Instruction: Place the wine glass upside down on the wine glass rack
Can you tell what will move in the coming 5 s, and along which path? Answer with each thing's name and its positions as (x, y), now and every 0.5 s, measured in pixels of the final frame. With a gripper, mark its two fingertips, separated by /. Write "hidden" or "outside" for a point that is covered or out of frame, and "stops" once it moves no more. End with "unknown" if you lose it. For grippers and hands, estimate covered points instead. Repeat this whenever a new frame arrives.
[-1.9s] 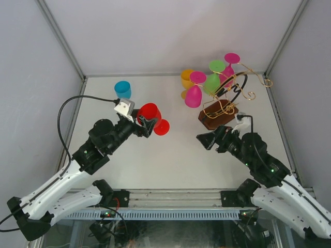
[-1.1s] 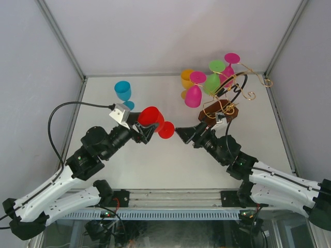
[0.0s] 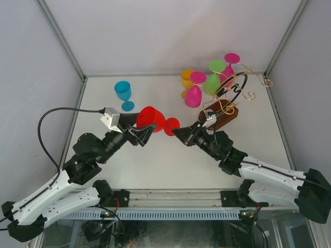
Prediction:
red wine glass: (155, 120) (160, 120) (170, 126) (167, 142) (168, 163) (169, 179) (170, 181) (171, 183) (172, 184) (169, 182) (170, 182)
robot's left gripper: (144, 114)/(156, 124) (139, 114)/(154, 127) (130, 118)/(145, 131) (131, 126)/(147, 139) (138, 124)/(152, 141) (156, 132)/(163, 150) (158, 135)/(163, 154) (160, 136)/(164, 155) (167, 146)/(169, 160) (169, 151)/(169, 157) (169, 155)/(169, 155)
robot's right gripper: (172, 129)/(173, 129) (179, 128)/(180, 128) (192, 129)/(192, 129) (191, 134)/(191, 133) (185, 146)/(186, 146) (182, 156)/(182, 156) (183, 160)/(183, 159) (183, 161)/(183, 160) (181, 160)/(181, 159) (176, 156)/(176, 156) (175, 155)/(175, 155)

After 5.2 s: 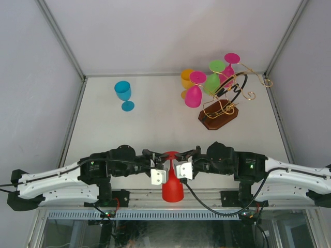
red wine glass: (172, 182) (174, 175) (174, 169) (173, 163) (173, 162) (173, 161) (172, 160) (172, 160) (179, 154) (190, 150) (205, 147)
robot's left gripper: (169, 156)/(169, 156) (167, 151)/(167, 151) (161, 143)/(161, 143) (159, 139)/(159, 139) (160, 140)/(160, 140) (159, 139)/(159, 139) (158, 139)/(158, 139) (158, 139)/(159, 141) (151, 130)/(160, 149) (137, 122)/(152, 137) (129, 122)/(146, 134)
robot's right gripper: (175, 156)/(175, 155) (177, 157)/(177, 150) (182, 154)/(191, 136) (172, 155)/(182, 144) (167, 147)/(173, 141) (162, 148)/(165, 144) (160, 148)/(163, 145) (161, 147)/(161, 147) (170, 141)/(171, 141) (186, 140)/(186, 139) (203, 138)/(204, 138)

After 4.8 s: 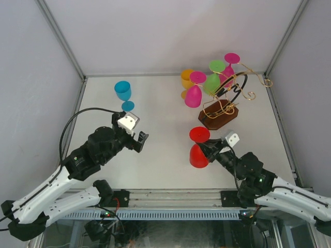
red wine glass: (199, 148) (217, 143) (230, 133) (243, 124) (236, 119) (233, 116) (231, 115) (228, 114) (225, 113) (219, 114) (214, 113)
robot's right gripper: (196, 139)/(197, 139) (219, 134)/(219, 134) (238, 129)/(238, 129) (247, 115)/(248, 115) (237, 111)/(238, 111) (233, 108)/(234, 108) (231, 107)/(231, 107) (228, 108)/(229, 107) (224, 105)/(225, 105) (217, 106)/(217, 106) (211, 106)/(212, 105)

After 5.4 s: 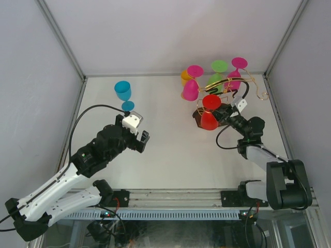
red wine glass: (210, 113) (207, 113) (203, 113) (197, 113) (191, 112) (188, 112) (187, 112) (185, 113) (183, 116) (176, 120) (177, 120)
gold wire rack with wooden base: (221, 102) (220, 103) (217, 103) (215, 103) (213, 104) (212, 105) (211, 105) (210, 106) stops
pink wine glass: (192, 84) (192, 83) (189, 83) (186, 83) (185, 82) (185, 82) (185, 82) (184, 82) stops
green wine glass: (216, 78) (217, 79) (215, 79) (212, 79) (211, 80) (210, 80) (210, 81) (210, 82) stops
pink wine glass: (235, 75) (236, 77) (234, 77) (232, 79) (231, 80) (231, 81) (231, 82) (230, 84) stops
robot's right gripper: (208, 105)/(208, 105) (203, 106)/(203, 106) (199, 106)/(200, 105) (194, 106)/(195, 105) (188, 106)/(190, 104) (187, 105)/(188, 104) (186, 105)/(187, 104) (184, 105)/(184, 105) (181, 111)/(182, 109) (179, 115)/(179, 114) (180, 114)/(181, 114)

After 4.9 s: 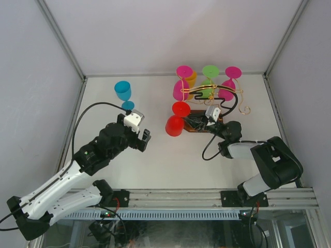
red wine glass: (177, 120) (178, 119) (179, 118) (179, 117) (178, 116) (177, 113) (178, 113) (181, 117) (184, 118) stops
robot's left gripper: (134, 126)/(150, 136) (153, 111)/(169, 116) (167, 107)/(179, 110) (169, 106)/(177, 107) (174, 104)/(176, 104) (176, 104)/(176, 104) (178, 106)/(178, 106) (184, 109)/(185, 109) (184, 108)/(190, 108) (174, 107)/(184, 107) (155, 110)/(166, 112)
robot's right gripper: (180, 114)/(180, 114) (181, 113)/(182, 113) (182, 114)/(182, 113) (182, 114)/(182, 113) (181, 114)/(182, 114) (184, 112)/(186, 110) (195, 109)/(198, 107) (203, 108)/(207, 105) (204, 110)/(209, 106) (201, 117)/(207, 112) (214, 116)/(223, 112)

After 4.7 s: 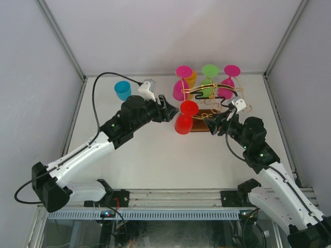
red wine glass: (186, 118) (186, 120) (186, 120) (186, 119) (186, 119) (183, 118) (174, 113) (164, 106) (157, 102) (149, 100) (143, 98)
gold wire rack with wooden base: (209, 107) (209, 107) (209, 107) (209, 107) (209, 107) (208, 108) (203, 109) (195, 108) (189, 105) (182, 104) (177, 103)
pink wine glass: (182, 84) (182, 84) (182, 84) (182, 84) (182, 84) (183, 83) (184, 80) (182, 78) (178, 75) (172, 73) (167, 71)
green wine glass: (208, 82) (208, 82) (208, 82) (208, 82) (208, 82) (208, 83) (209, 84) (208, 84) (203, 83) (194, 82) (190, 81)
pink wine glass: (228, 83) (228, 83) (228, 83) (228, 83) (228, 83) (229, 85) (230, 89) (228, 94) (221, 94) (213, 93) (208, 92)
robot's left gripper: (167, 108)/(178, 109) (138, 115)/(151, 118) (117, 130)/(132, 134) (116, 131)/(131, 135) (115, 131)/(131, 134) (113, 132)/(129, 136) (112, 133)/(128, 136) (109, 132)/(126, 135) (105, 132)/(123, 134) (103, 132)/(121, 133) (101, 132)/(120, 133)
robot's right gripper: (205, 118)/(212, 115) (217, 106)/(228, 100) (211, 80)/(225, 70) (207, 88)/(215, 77) (207, 93)/(214, 84) (207, 91)/(211, 86) (204, 90)/(207, 86) (196, 90)/(200, 87) (188, 85)/(192, 82) (178, 85)/(182, 82) (171, 84)/(178, 80)

